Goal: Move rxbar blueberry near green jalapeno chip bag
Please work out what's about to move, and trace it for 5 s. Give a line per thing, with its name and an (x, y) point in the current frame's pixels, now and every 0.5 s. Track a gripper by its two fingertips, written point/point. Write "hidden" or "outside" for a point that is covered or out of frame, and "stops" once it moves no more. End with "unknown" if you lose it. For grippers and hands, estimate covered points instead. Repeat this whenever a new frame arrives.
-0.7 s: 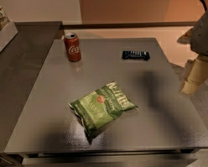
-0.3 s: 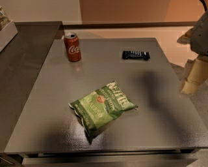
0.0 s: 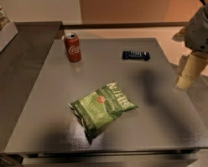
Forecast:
beige two-finger gripper: (178, 90)/(173, 38) (159, 79)/(156, 36) (148, 72)/(147, 36) (141, 67)/(143, 35) (135, 61)/(138, 35) (136, 61)/(140, 35) (138, 61)/(142, 35) (140, 63)/(143, 37) (140, 66)/(144, 40) (138, 67)/(141, 44) (136, 66)/(137, 49)

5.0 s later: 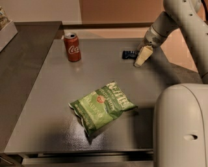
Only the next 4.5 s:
dark blue snack bar: (136, 55) (135, 56) (135, 54) (136, 50) (139, 54) (143, 64) (146, 78) (146, 87) (145, 92) (145, 93)
beige two-finger gripper: (136, 66)/(137, 49) (137, 62)/(137, 52) (138, 58)/(137, 50) (139, 54)/(138, 47) (142, 59)/(141, 51) (147, 69)/(145, 60) (150, 83)/(148, 73) (150, 92)/(148, 81) (149, 94)/(146, 82) (151, 98)/(145, 74)

